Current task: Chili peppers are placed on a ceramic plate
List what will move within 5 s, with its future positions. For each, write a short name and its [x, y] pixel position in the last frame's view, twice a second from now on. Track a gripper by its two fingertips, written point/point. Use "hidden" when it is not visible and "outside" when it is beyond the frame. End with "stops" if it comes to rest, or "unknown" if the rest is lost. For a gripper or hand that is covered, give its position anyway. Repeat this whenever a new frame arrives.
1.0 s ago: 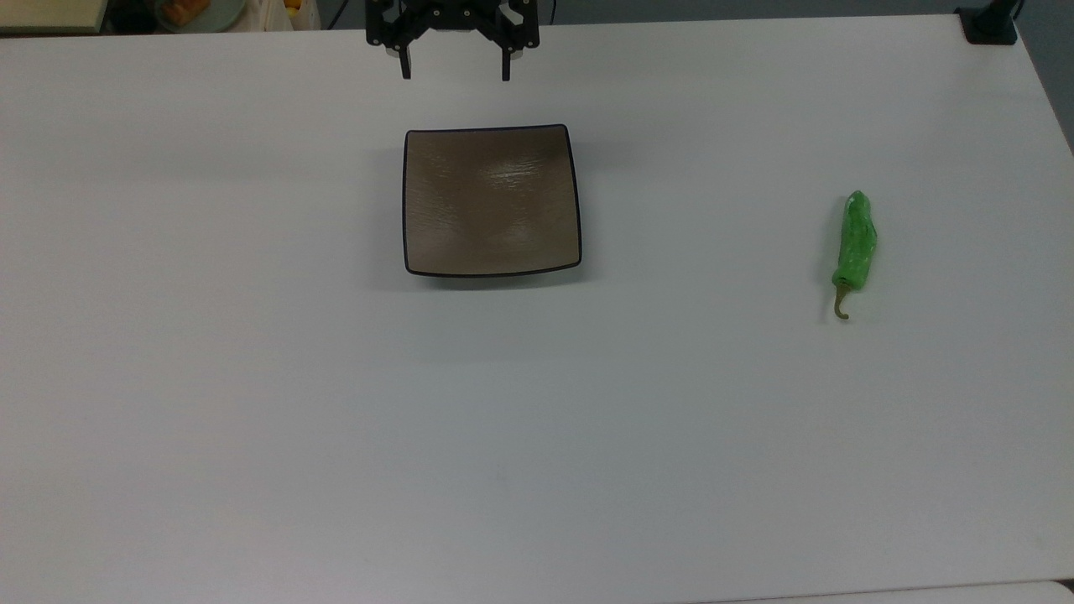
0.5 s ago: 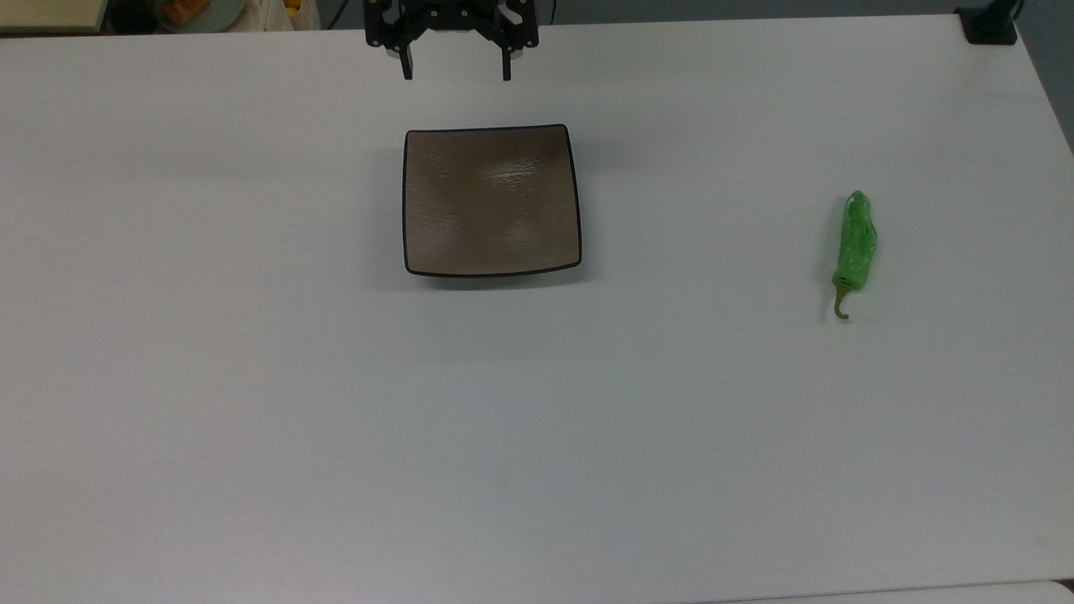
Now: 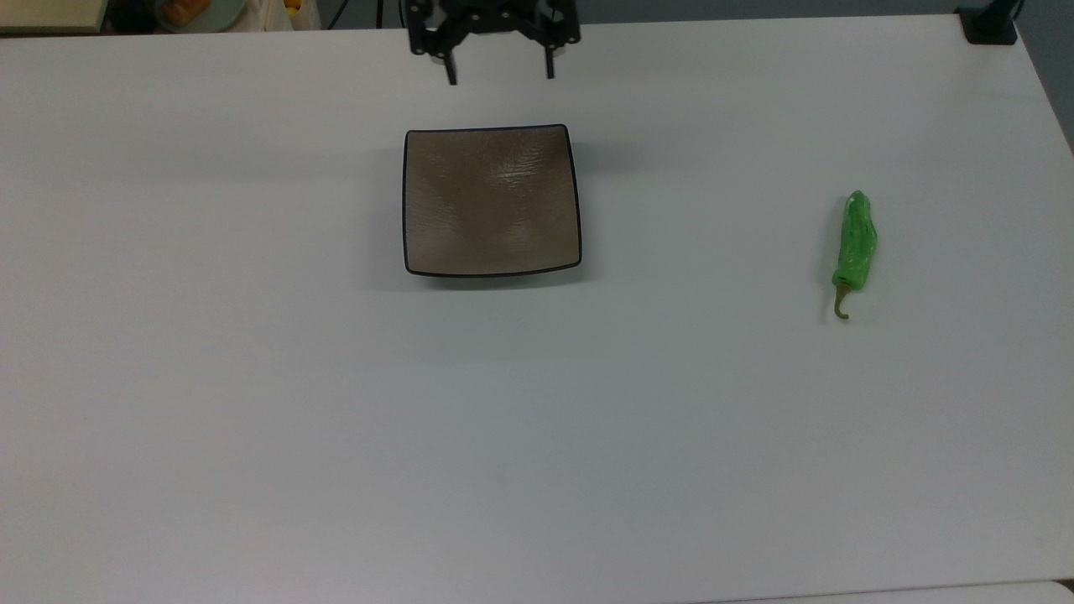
green chili pepper: [856, 247] [856, 247] [856, 247] [856, 247] [856, 247] [856, 247] [856, 247] [859, 249] [834, 228] [758, 193] [657, 165]
gripper: [460, 78]/[548, 74] [627, 142]/[714, 138] [731, 173]/[815, 167] [791, 206]/[873, 204] [813, 227]/[891, 229] [816, 245]/[891, 247] [831, 257]/[879, 257] [841, 261]/[870, 261] [835, 255]/[865, 253] [741, 204]/[769, 201] [640, 186]/[667, 180]

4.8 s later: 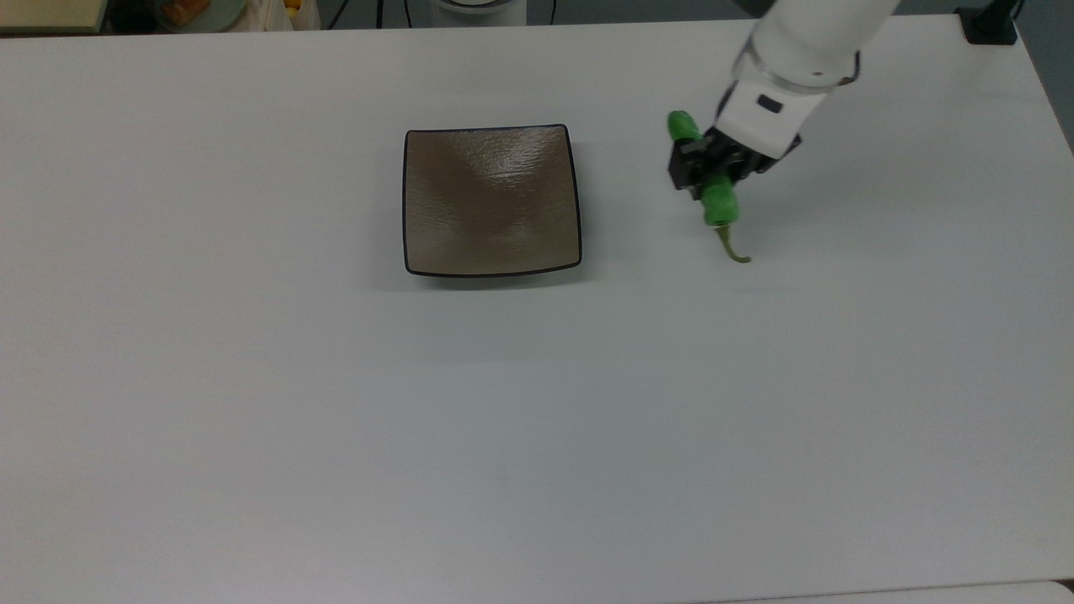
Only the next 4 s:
green chili pepper: [708, 174] [590, 153] [502, 160] [504, 193] [505, 203] stops
gripper: [691, 195]/[717, 190] [577, 175]/[604, 170] [490, 176]/[518, 171] [461, 188]/[530, 177] [456, 185]/[533, 178] [428, 152]/[512, 155] [417, 102]/[506, 104] [400, 88]/[488, 85] [399, 88]/[487, 85]

